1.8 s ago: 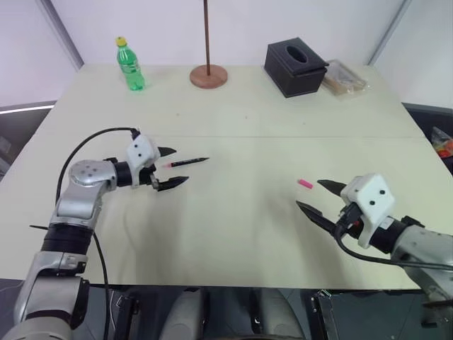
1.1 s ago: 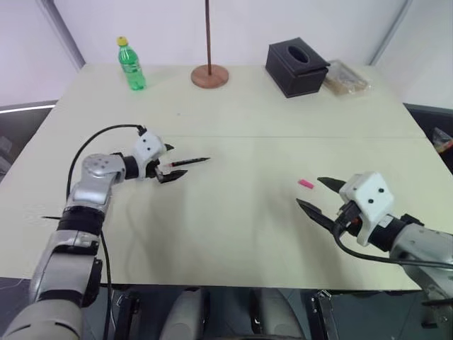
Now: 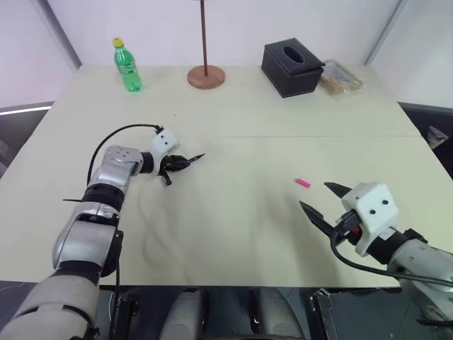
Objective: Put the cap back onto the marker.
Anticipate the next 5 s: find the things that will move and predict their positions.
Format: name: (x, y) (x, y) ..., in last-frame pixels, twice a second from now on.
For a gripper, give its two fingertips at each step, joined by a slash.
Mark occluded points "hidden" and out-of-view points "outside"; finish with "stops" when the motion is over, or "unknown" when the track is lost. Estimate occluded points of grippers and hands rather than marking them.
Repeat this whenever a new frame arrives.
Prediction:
black marker with pink end: (185, 163) (191, 164) (219, 161) (216, 167) (214, 168) (213, 168) (212, 169) (226, 177) (231, 181) stops
pink marker cap: (305, 184) (305, 184) (305, 184) (305, 184) (304, 184) (303, 184) (302, 183) (288, 186) (279, 184) (273, 184) (272, 184)
left gripper: (188, 159)/(190, 164) (194, 161)/(196, 166) (222, 159)/(223, 164) (220, 164)/(221, 170) (218, 165)/(219, 171) (217, 165)/(217, 171) (215, 166)/(216, 171) (229, 176)/(229, 181) (234, 180)/(234, 185) stops
right gripper: (323, 183)/(299, 201) (323, 182)/(299, 200) (325, 169)/(305, 183) (311, 174)/(296, 188) (308, 177)/(296, 187) (304, 179)/(296, 186) (301, 181)/(297, 186) (286, 182)/(284, 188) (276, 180)/(275, 186) (270, 180)/(269, 187) (269, 180)/(268, 187)

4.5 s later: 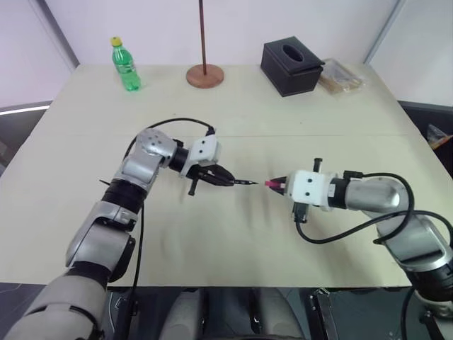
pink marker cap: (273, 184) (272, 184) (271, 184) (270, 183) (268, 184) (262, 183) (260, 186) (259, 187) (257, 187) stops
right gripper: (270, 180)/(269, 187) (269, 180)/(268, 187) (268, 179)/(267, 186) (267, 179)/(266, 186) (264, 179)/(264, 186) (259, 179)/(258, 186) (257, 182)/(256, 189) (256, 183)/(256, 190) (254, 183)/(253, 190) stops

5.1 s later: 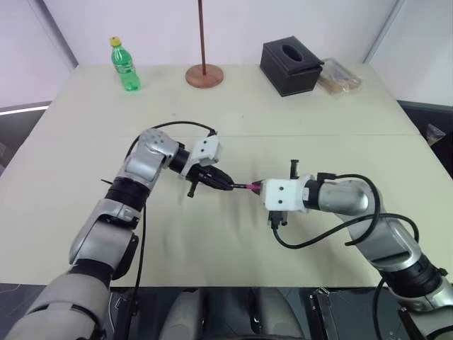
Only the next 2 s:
black marker with pink end: (231, 186) (222, 191) (207, 170) (178, 185) (172, 196)
pink marker cap: (255, 187) (243, 191) (223, 159) (188, 168) (181, 177)
left gripper: (234, 183)/(234, 189) (223, 188)/(222, 194) (206, 169)/(210, 173) (177, 182)/(182, 185) (160, 190)/(182, 194)
right gripper: (252, 183)/(251, 190) (277, 181)/(275, 216) (283, 176)/(275, 211) (278, 176)/(270, 211) (274, 176)/(267, 212)

